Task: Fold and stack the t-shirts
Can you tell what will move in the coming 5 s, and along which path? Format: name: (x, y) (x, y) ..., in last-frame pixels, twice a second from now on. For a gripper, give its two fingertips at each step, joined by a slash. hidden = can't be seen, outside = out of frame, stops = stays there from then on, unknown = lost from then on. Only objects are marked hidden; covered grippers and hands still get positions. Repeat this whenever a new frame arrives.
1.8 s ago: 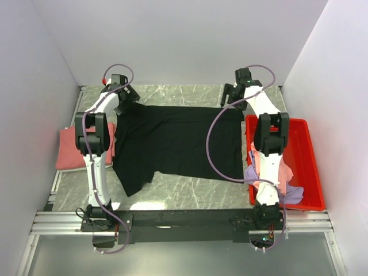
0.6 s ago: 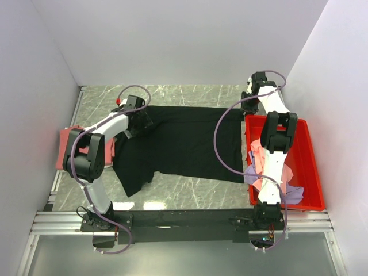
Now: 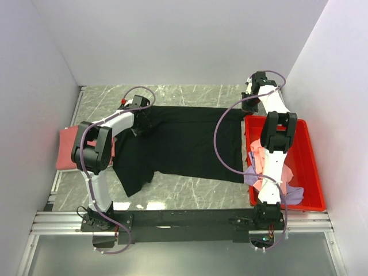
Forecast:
robot's left gripper: (141, 134)/(147, 130) (144, 130)/(144, 130) (144, 125)/(144, 125) (141, 124)/(141, 124) (138, 125)/(138, 125) (132, 129)/(148, 121) (124, 122)/(139, 111) (126, 121)/(139, 111) (127, 120)/(140, 110) (127, 120)/(140, 110) (123, 115)/(138, 105)
robot's right gripper: (240, 117)/(242, 117) (241, 117)/(241, 117) (241, 113)/(241, 113) (242, 115)/(242, 115) (244, 121)/(244, 121) (241, 117)/(248, 119) (191, 116)/(204, 116) (144, 133)/(153, 128) (146, 134)/(153, 130) (140, 131)/(147, 128) (168, 119)/(181, 116)

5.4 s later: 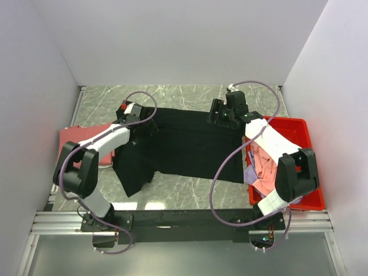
robot's left gripper: (142, 139)/(156, 132) (143, 136)/(151, 131) (140, 128)/(147, 125) (145, 125)/(145, 125) (147, 129)/(147, 129) (149, 133)/(149, 133) (150, 137)/(150, 137) (149, 138)/(153, 135) (142, 135)/(157, 125) (144, 127)/(159, 118) (143, 136)/(159, 129)
robot's right gripper: (207, 119)/(220, 122) (206, 116)/(220, 119) (208, 116)/(221, 119) (208, 118)/(222, 121) (209, 119)/(222, 121) (209, 120)/(223, 122) (209, 121)/(222, 124) (209, 121)/(222, 124) (208, 121)/(222, 123) (207, 124)/(222, 127) (207, 131)/(222, 133)

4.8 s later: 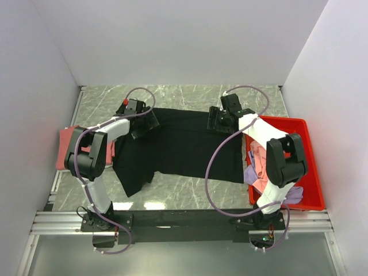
black t-shirt: (174, 145) (174, 145) (174, 145) (174, 145) (176, 141) (177, 138) stops
robot's left gripper: (144, 135)/(159, 126) (142, 136)/(158, 129) (140, 125)/(155, 117) (140, 128)/(155, 121) (143, 124)/(158, 117) (143, 121)/(159, 114) (138, 133)/(155, 125) (126, 184)/(140, 171) (128, 187)/(138, 177) (131, 180)/(131, 180) (128, 165)/(128, 165)
robot's right gripper: (207, 129)/(221, 131) (207, 125)/(221, 128) (212, 127)/(227, 130) (215, 129)/(229, 131) (220, 121)/(234, 124) (222, 118)/(236, 120) (215, 111)/(230, 112) (211, 132)/(227, 134) (213, 134)/(230, 135) (215, 133)/(232, 135) (211, 160)/(228, 160)

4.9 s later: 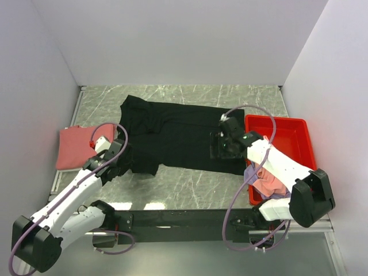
black t-shirt: (178, 136) (179, 136) (179, 136) (179, 135) (179, 133) (179, 130) (179, 126) (179, 122) stops
robot's left gripper: (128, 165)/(128, 165) (129, 156)/(129, 156) (129, 154)/(129, 154) (128, 151)/(128, 151) (126, 149)/(126, 149) (128, 135)/(128, 135) (130, 115)/(130, 115) (130, 106)/(130, 106) (135, 103)/(135, 103) (125, 101)/(139, 90) (132, 119)/(146, 108)
robot's right gripper: (212, 156)/(228, 156) (221, 173)/(238, 172) (229, 174)/(242, 174) (229, 172)/(237, 172) (232, 170)/(232, 170) (230, 159)/(230, 159) (229, 142)/(229, 142) (228, 129)/(228, 129) (229, 126)/(229, 126) (232, 113)/(242, 112) (221, 118)/(236, 118)

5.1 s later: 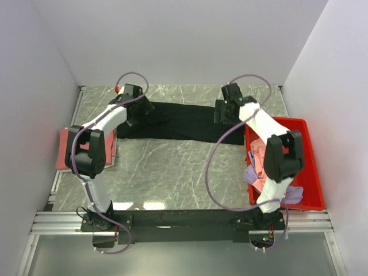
robot's left gripper: (137, 121)/(151, 111) (148, 125)/(159, 117) (154, 116)/(161, 111) (161, 102)/(162, 101) (148, 111)/(154, 107) (151, 119)/(158, 114) (156, 113)/(156, 113) (161, 111)/(161, 111) (161, 111)/(166, 110) (155, 107)/(171, 102) (139, 118)/(154, 110)
robot's right gripper: (218, 123)/(233, 124) (218, 125)/(233, 129) (218, 125)/(233, 128) (220, 124)/(235, 127) (219, 124)/(234, 127) (218, 124)/(234, 127) (219, 124)/(234, 127) (219, 126)/(235, 129) (220, 127)/(236, 130) (218, 123)/(234, 126) (208, 112)/(222, 114)

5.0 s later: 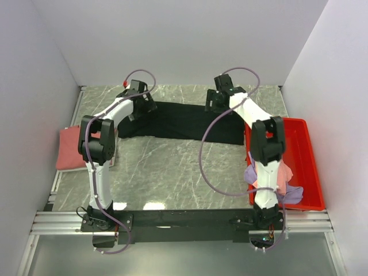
black t-shirt: (181, 121) (183, 118) (184, 122) (185, 137) (184, 144) stops
robot's left gripper: (139, 118)/(154, 110) (141, 111)/(155, 103) (142, 107)/(156, 100) (156, 102)/(169, 95) (175, 101)/(186, 93) (175, 99)/(187, 92) (172, 79)/(188, 73) (155, 156)/(172, 151) (161, 186)/(180, 182) (159, 199)/(176, 194) (160, 199)/(172, 196)
robot's right gripper: (208, 112)/(222, 114) (211, 116)/(224, 119) (209, 127)/(223, 131) (185, 169)/(199, 169) (178, 182)/(192, 180) (182, 191)/(198, 188) (190, 179)/(208, 177) (209, 166)/(227, 168) (211, 165)/(229, 167) (212, 164)/(230, 167) (211, 168)/(229, 170)

